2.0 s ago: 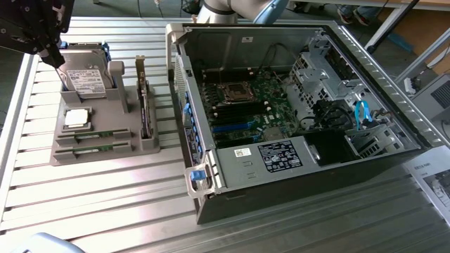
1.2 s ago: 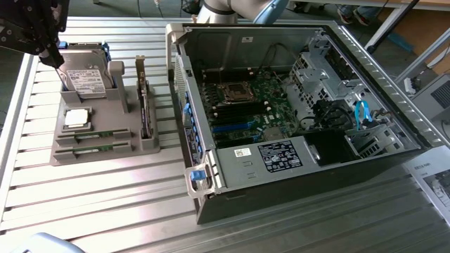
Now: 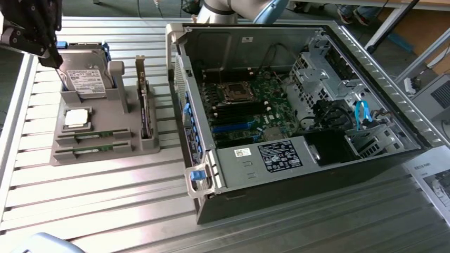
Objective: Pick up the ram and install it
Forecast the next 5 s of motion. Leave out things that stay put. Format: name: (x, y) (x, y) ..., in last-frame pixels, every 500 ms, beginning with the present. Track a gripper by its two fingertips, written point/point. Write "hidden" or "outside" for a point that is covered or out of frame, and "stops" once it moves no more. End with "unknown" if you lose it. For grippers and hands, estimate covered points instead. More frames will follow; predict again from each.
black robot gripper: (52, 67)/(56, 63) (52, 67)/(55, 63) (51, 67)/(54, 63) (51, 67)/(53, 63) (51, 68)/(52, 63) (51, 68)/(52, 63) (54, 68)/(55, 63) (59, 67)/(60, 63) (60, 67)/(61, 63) stops

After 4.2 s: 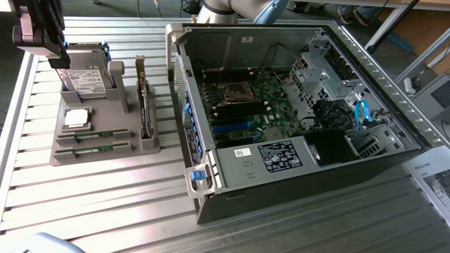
black robot gripper: (60, 67)/(61, 63) (61, 69)/(62, 64) (63, 71)/(64, 66) (65, 74)/(66, 69) (67, 77)/(68, 72) (69, 80)/(69, 75) (71, 83)/(71, 78) (72, 85)/(72, 80) (72, 86)/(72, 81) (73, 87)/(73, 82) (74, 90)/(74, 85)

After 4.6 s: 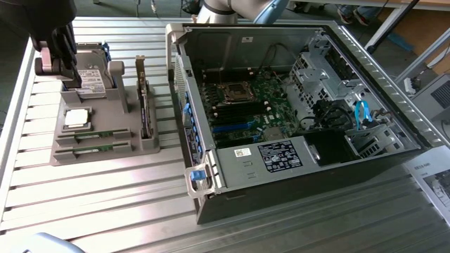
black robot gripper: (73, 87)/(73, 82) (75, 91)/(75, 86) (76, 94)/(76, 89) (77, 98)/(78, 92) (79, 101)/(80, 95) (81, 104)/(81, 99) (82, 108)/(82, 102) (83, 110)/(83, 105) (84, 112)/(84, 107) (85, 114)/(85, 109) (86, 116)/(86, 111)

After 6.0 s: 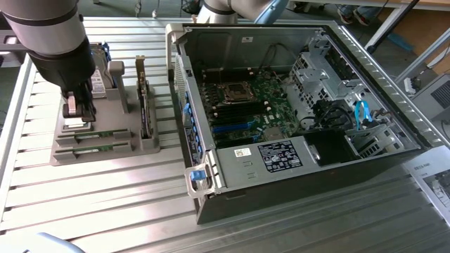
black robot gripper: (89, 121)/(89, 115) (89, 123)/(89, 117) (90, 124)/(90, 118) (90, 124)/(90, 118) (90, 124)/(90, 119) (90, 127)/(90, 121) (90, 129)/(90, 123) (90, 131)/(90, 125) (90, 133)/(90, 127) (89, 135)/(89, 130) (89, 138)/(89, 132)

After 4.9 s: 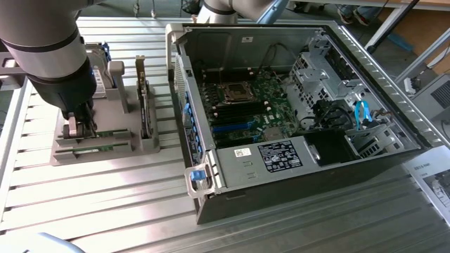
black robot gripper: (89, 137)/(89, 131) (89, 139)/(89, 134) (89, 141)/(89, 135) (89, 141)/(89, 136) (90, 143)/(90, 137) (91, 144)/(91, 138) (92, 145)/(92, 140) (93, 147)/(93, 141) stops

